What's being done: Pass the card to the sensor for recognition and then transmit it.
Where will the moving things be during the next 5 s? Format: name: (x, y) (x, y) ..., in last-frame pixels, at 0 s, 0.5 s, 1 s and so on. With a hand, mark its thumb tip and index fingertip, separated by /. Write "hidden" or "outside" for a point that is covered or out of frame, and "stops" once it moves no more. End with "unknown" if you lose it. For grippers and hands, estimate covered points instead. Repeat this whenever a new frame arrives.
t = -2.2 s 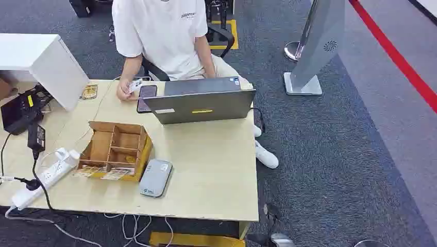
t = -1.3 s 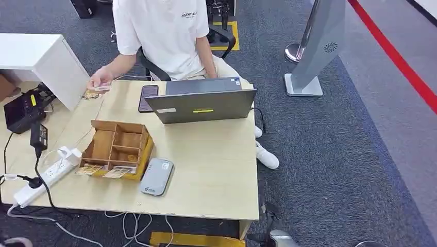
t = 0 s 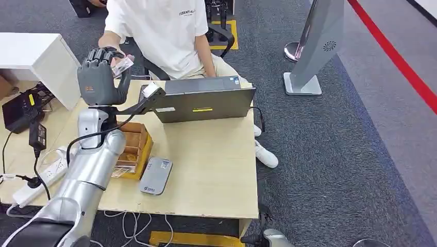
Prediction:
white ID card: (122, 66) (123, 68) (124, 71) (152, 105) (169, 129) (167, 140) hidden (150, 163) (150, 164) (154, 143) (149, 98)
left robot hand: (128, 69)/(123, 55) (126, 68)/(125, 64) (128, 71)/(126, 67) (154, 106)/(153, 102) (170, 131)/(170, 126) (171, 141)/(171, 136) (170, 156)/(171, 150) (157, 163)/(158, 157) (151, 165)/(152, 160) (157, 145)/(157, 140) (153, 101)/(152, 95)
right robot hand: (243, 239)/(261, 205) (244, 239)/(262, 205) (244, 239)/(262, 205) (251, 242)/(264, 209) (256, 245)/(267, 214) (261, 246)/(272, 218) (270, 246)/(282, 226) (274, 246)/(285, 227) (273, 246)/(285, 226) (273, 246)/(285, 223) (269, 245)/(283, 218)
human hand: (120, 59)/(115, 66) (136, 75)/(129, 79) (144, 92)/(139, 95) (144, 92)/(138, 95) (144, 92)/(138, 95) (144, 91)/(138, 94) (143, 91)/(137, 94) (143, 90)/(138, 93) (144, 90)/(138, 93) (144, 91)/(138, 94) (142, 92)/(135, 96)

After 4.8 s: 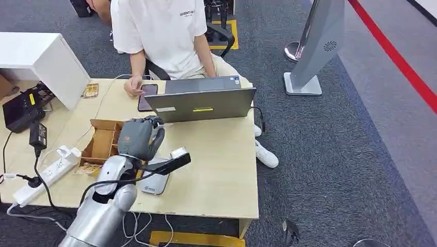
white ID card: (157, 126) (133, 43) hidden hidden (118, 107) stops
left robot hand: (162, 128)/(162, 123) (134, 47)/(132, 40) (129, 52)/(124, 29) (133, 71)/(121, 24) (106, 131)/(98, 90) (101, 161)/(96, 123) (105, 177)/(104, 140) (110, 184)/(111, 147) (115, 184)/(116, 150) (114, 176)/(116, 169) (114, 174)/(115, 166)
right robot hand: (273, 246)/(285, 220) (260, 243)/(278, 213) (255, 242)/(272, 210) (255, 242)/(271, 211) (269, 245)/(282, 220) (274, 246)/(287, 224) (276, 246)/(289, 224) (276, 246)/(289, 224) (276, 246)/(289, 222) (276, 246)/(289, 222) (279, 246)/(292, 225)
human hand: (144, 92)/(138, 95) (138, 91)/(129, 99) (141, 64)/(131, 74) (135, 71)/(124, 74) (122, 96)/(117, 104) (125, 102)/(120, 109) (135, 98)/(129, 101) (138, 96)/(133, 98) stops

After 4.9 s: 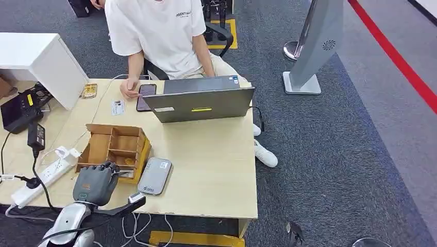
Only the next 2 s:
yellow printed card: (118, 173) (111, 160) (127, 122) (143, 84) (156, 53)
left robot hand: (116, 175)/(117, 169) (106, 169)/(108, 160) (124, 129)/(126, 119) (142, 90)/(143, 78) (156, 58)/(158, 45)
right robot hand: (276, 246)/(289, 222) (288, 246)/(300, 233) (274, 243)/(288, 223) (260, 239)/(276, 213) (249, 237)/(266, 205)
human hand: (139, 94)/(133, 96) (132, 89)/(124, 95) (146, 71)/(139, 84) (161, 52)/(155, 72) (173, 38)/(167, 63)

